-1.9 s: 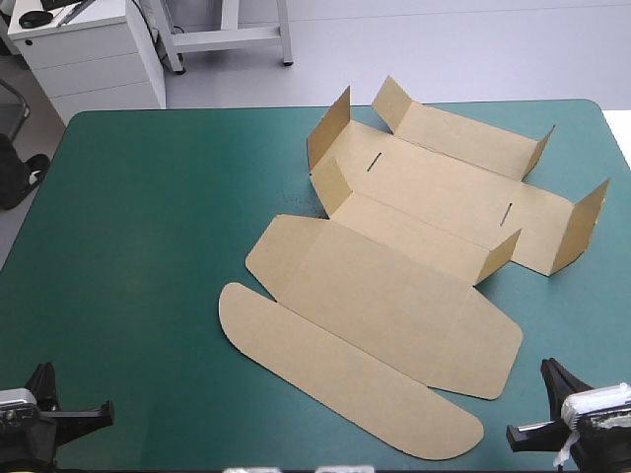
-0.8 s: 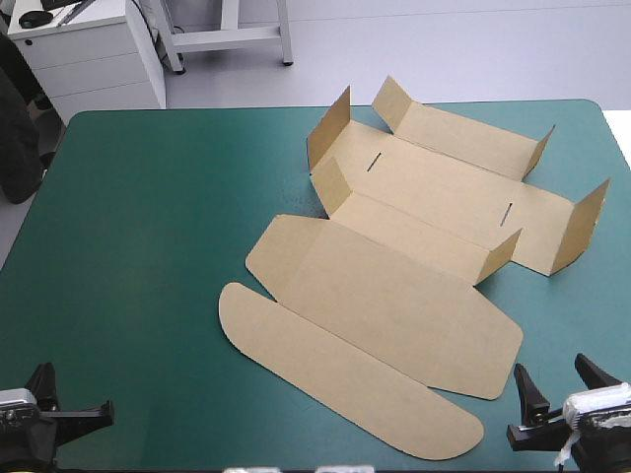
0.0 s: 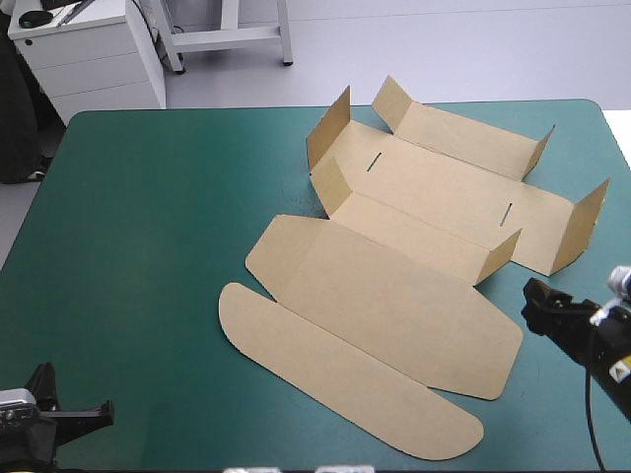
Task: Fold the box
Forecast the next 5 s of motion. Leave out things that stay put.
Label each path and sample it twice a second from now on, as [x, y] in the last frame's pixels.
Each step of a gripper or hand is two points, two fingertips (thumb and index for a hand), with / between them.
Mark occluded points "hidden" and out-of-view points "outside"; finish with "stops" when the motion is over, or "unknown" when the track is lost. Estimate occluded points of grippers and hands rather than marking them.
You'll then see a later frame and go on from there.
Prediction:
brown cardboard box: [406, 270] [406, 270] [406, 270] [406, 270] [406, 271] [398, 283] [371, 306] [345, 313] stops
left gripper: [41, 364]/[50, 363] [40, 364]/[49, 363] [40, 364]/[49, 363] [40, 364]/[49, 363] [40, 364]/[49, 363] [40, 364]/[49, 363] [40, 364]/[49, 363] [40, 364]/[49, 363] [40, 363]/[49, 362] [38, 363]/[51, 361] [29, 365]/[62, 358]
right gripper: [529, 283]/[558, 293] [498, 243]/[541, 260] [481, 248]/[523, 281] [485, 249]/[514, 274] [490, 256]/[494, 260] [473, 228]/[479, 230] [404, 220]/[409, 217] [350, 223]/[353, 217] [341, 220]/[349, 207] [358, 194]/[377, 182] [413, 189]/[450, 183]

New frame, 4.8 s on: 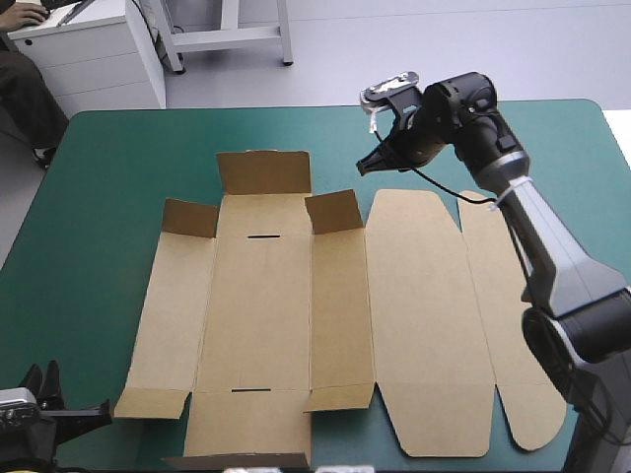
left gripper: [36, 364]/[54, 360] [21, 366]/[73, 356] [21, 356]/[85, 345] [31, 336]/[93, 328] [58, 311]/[114, 308] [101, 314]/[138, 309] [146, 322]/[162, 316] [149, 342]/[164, 341] [175, 340]/[185, 337] [187, 353]/[195, 351] [179, 321]/[185, 320]
right gripper: [386, 163]/[418, 158] [449, 224]/[493, 217] [485, 277]/[535, 269] [504, 323]/[557, 315] [509, 354]/[565, 344] [511, 364]/[567, 354] [512, 371]/[569, 361] stops

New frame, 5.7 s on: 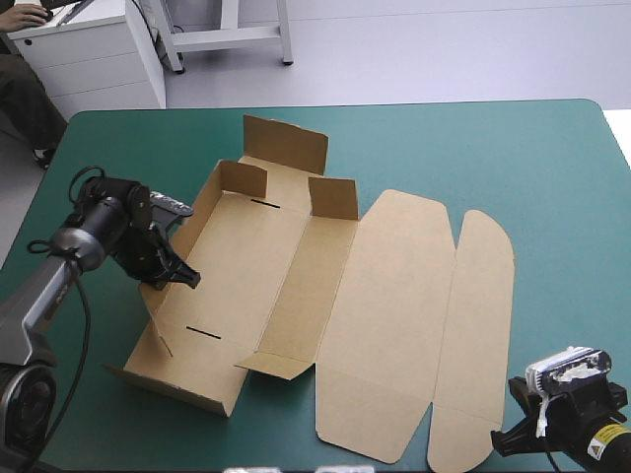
brown cardboard box: [327, 303] [331, 299] [349, 309] [355, 315] [355, 320] stops
left gripper: [167, 275]/[172, 276] [195, 229]/[199, 232] [243, 196]/[244, 202] [264, 183]/[264, 189] [264, 195]/[264, 201] stops
right gripper: [511, 379]/[567, 368] [511, 382]/[567, 369] [510, 386]/[566, 373] [504, 387]/[560, 373] [504, 387]/[560, 373] [477, 396]/[534, 379] [496, 349]/[535, 360] [477, 189]/[490, 218] [474, 127]/[471, 161] [478, 138]/[470, 171] [478, 176]/[471, 206]

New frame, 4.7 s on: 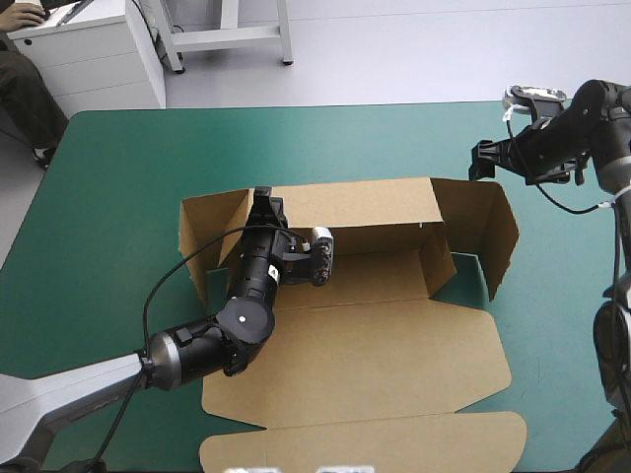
brown cardboard box: [355, 320] [350, 324] [348, 325] [349, 325] [349, 325] [349, 325] [347, 325] [347, 324] [348, 324] [347, 323] [341, 282]
left gripper: [264, 195]/[264, 201] [264, 195]/[264, 201] [264, 195]/[264, 201] [265, 196]/[265, 202] [266, 196]/[266, 202] [267, 196]/[267, 202] [266, 196]/[266, 202] [267, 195]/[267, 202] [272, 194]/[271, 205] [286, 191]/[280, 226] [293, 193]/[289, 223]
right gripper: [479, 147]/[470, 180] [477, 193]/[470, 221] [459, 245]/[445, 267] [451, 248]/[434, 269] [444, 250]/[424, 271] [445, 247]/[416, 268] [440, 245]/[407, 261] [435, 242]/[417, 249] [430, 243]/[421, 247] [430, 243]/[421, 247] [419, 187]/[411, 191]
human hand: [31, 6]/[46, 11] [31, 6]/[46, 11] [33, 7]/[48, 12] [33, 7]/[48, 12] [32, 8]/[48, 13] [31, 7]/[47, 12] [33, 7]/[49, 12] [32, 7]/[47, 12] [32, 7]/[47, 12] [30, 7]/[46, 12] [14, 2]/[26, 3]

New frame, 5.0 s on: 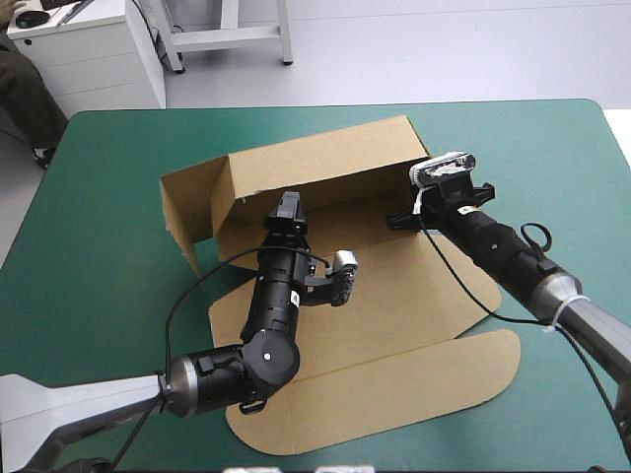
brown cardboard box: [341, 282] [355, 271] [355, 273] [353, 277] [348, 290] [352, 285] [355, 280] [358, 281] [355, 306] [358, 322] [365, 326]
left gripper: [293, 193]/[289, 223] [295, 209]/[292, 228] [289, 232]/[286, 248] [194, 137]/[183, 148] [74, 163]/[82, 181] [72, 177]/[81, 195] [73, 190]/[81, 209] [74, 201]/[83, 221] stops
right gripper: [419, 186]/[411, 190] [432, 184]/[425, 188] [431, 185]/[423, 189] [429, 187]/[421, 191] [423, 192]/[415, 196] [436, 187]/[428, 190] [449, 182]/[441, 184] [459, 182]/[451, 184] [454, 209]/[446, 211] [447, 227]/[439, 229] [448, 220]/[434, 222]
human hand: [14, 2]/[26, 3] [12, 1]/[25, 1] [15, 1]/[28, 1] [15, 1]/[29, 1] [15, 1]/[29, 1] [15, 1]/[29, 1] [15, 1]/[29, 1] [15, 1]/[29, 1] [15, 1]/[29, 1] [23, 2]/[37, 4] [33, 4]/[49, 9]

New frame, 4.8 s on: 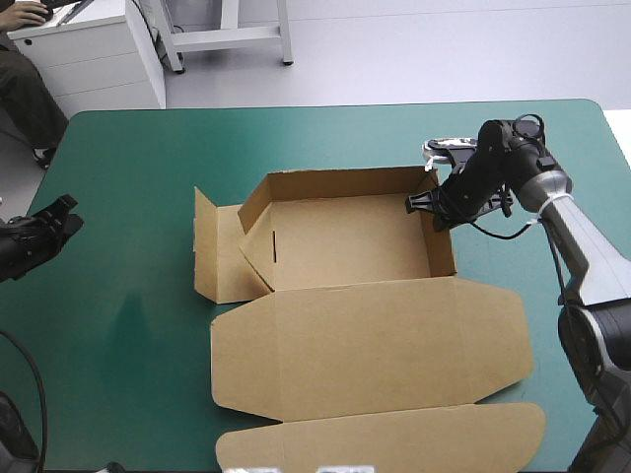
brown cardboard box: [366, 326] [364, 327] [363, 327] [363, 327] [363, 327] [363, 325] [361, 291] [358, 257] [352, 258] [346, 259] [341, 260]
left gripper: [75, 200]/[83, 220] [75, 200]/[83, 220] [75, 200]/[83, 220] [74, 199]/[82, 220] [73, 199]/[81, 220] [75, 200]/[82, 220] [81, 205]/[90, 224] [94, 211]/[104, 228] [127, 214]/[134, 227] [160, 216]/[164, 226] [186, 218]/[188, 226]
right gripper: [442, 225]/[434, 227] [457, 214]/[433, 215] [471, 203]/[433, 203] [468, 233]/[419, 230] [456, 242]/[419, 243] [442, 235]/[429, 237] [447, 201]/[438, 203] [452, 169]/[443, 172] [446, 171]/[438, 174] [441, 174]/[432, 177] [436, 175]/[427, 178]

